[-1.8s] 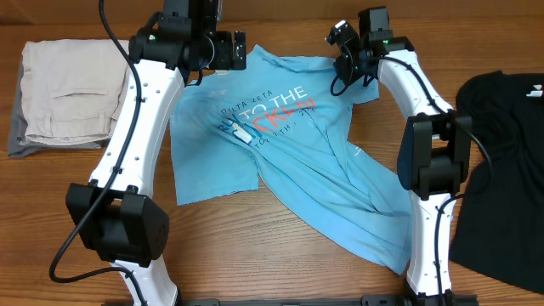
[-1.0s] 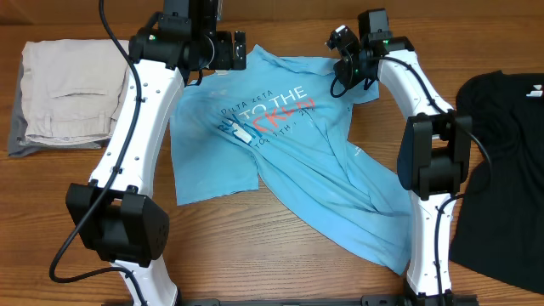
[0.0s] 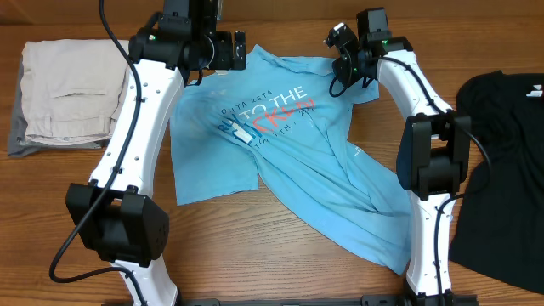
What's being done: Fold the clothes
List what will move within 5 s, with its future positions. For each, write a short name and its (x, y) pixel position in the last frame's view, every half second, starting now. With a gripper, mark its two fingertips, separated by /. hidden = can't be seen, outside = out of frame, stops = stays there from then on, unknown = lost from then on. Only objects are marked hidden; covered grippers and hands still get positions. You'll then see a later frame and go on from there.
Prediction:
robot's right gripper: (336, 73)/(344, 67) (336, 77)/(344, 71) (336, 75)/(344, 69) (336, 75)/(344, 68) (336, 77)/(343, 71) (338, 76)/(341, 73) (338, 65)/(338, 65) (340, 48)/(341, 48) (336, 46)/(343, 43) (336, 36)/(349, 33) (342, 51)/(343, 51)

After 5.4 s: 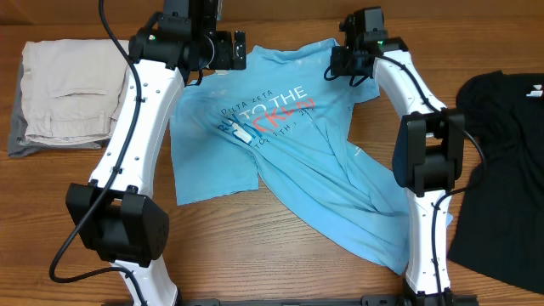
robot's right gripper: (336, 65)/(336, 64) (345, 66)/(345, 66) (350, 46)/(351, 46) (355, 66)/(355, 66) (357, 67)/(357, 67) (362, 71)/(362, 71) (361, 66)/(362, 66) (359, 57)/(359, 57) (377, 41)/(377, 41) (374, 51)/(374, 51) (353, 51)/(353, 51)

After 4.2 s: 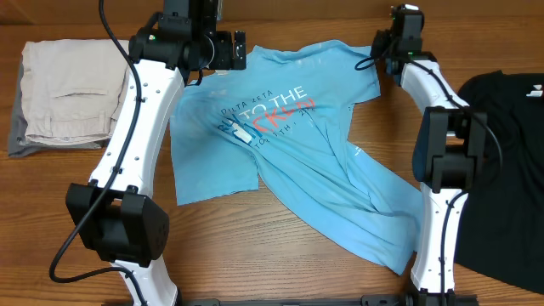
robot's left gripper: (201, 51)/(244, 51) (201, 51)/(244, 51) (201, 51)/(244, 51) (201, 51)/(244, 51) (201, 51)/(243, 51) (201, 51)/(244, 51) (201, 51)/(244, 50) (210, 113)/(212, 113) (222, 168)/(222, 168) (219, 169)/(219, 169) (194, 181)/(195, 181)
robot's right gripper: (386, 39)/(388, 40) (361, 43)/(361, 43) (351, 59)/(351, 59) (351, 52)/(352, 52) (351, 39)/(357, 39) (415, 29)/(458, 42) (415, 44)/(458, 57) stops

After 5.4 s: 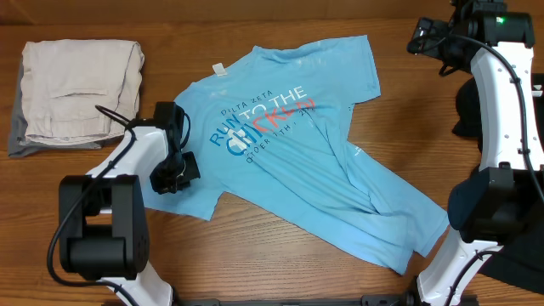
light blue printed T-shirt: (286, 148) (286, 148) (286, 148) (286, 148) (282, 148) (267, 150) (267, 150) (266, 149) (260, 148) (255, 146) (251, 144)
robot's left gripper: (181, 191)/(181, 191) (204, 101)/(204, 101) (222, 78)/(222, 78) (205, 87)/(205, 87) (179, 103)/(179, 103) (148, 114)/(149, 114) (221, 47)/(221, 47) (229, 70)/(230, 70) (217, 66)/(217, 66) (182, 58)/(184, 58) (178, 13)/(207, 10)

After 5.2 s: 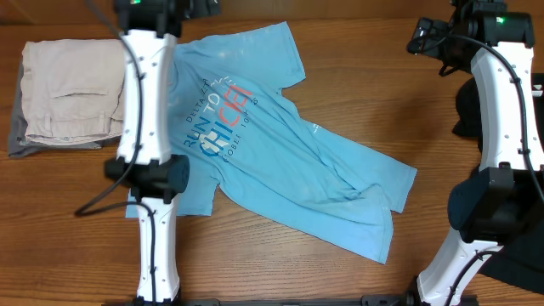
robot's right gripper: (415, 44)/(458, 57) (399, 39)/(431, 51) (318, 78)/(318, 78) (282, 79)/(282, 79) (285, 78)/(285, 78) (286, 58)/(286, 58) (325, 36)/(346, 40) (377, 50)/(401, 56) (377, 118)/(402, 123) (362, 170)/(375, 173) (353, 167)/(367, 169)

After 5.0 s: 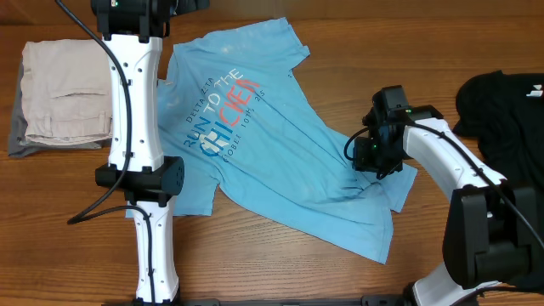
robot's right gripper: (353, 167)/(367, 169) (349, 172)/(363, 172) (354, 172)/(357, 172) (364, 150)/(365, 150) (374, 126)/(376, 125) (379, 124)/(382, 124) (371, 146)/(381, 147) (367, 166)/(384, 169) (370, 165)/(387, 168) (369, 167)/(383, 170) (377, 171)/(379, 171)

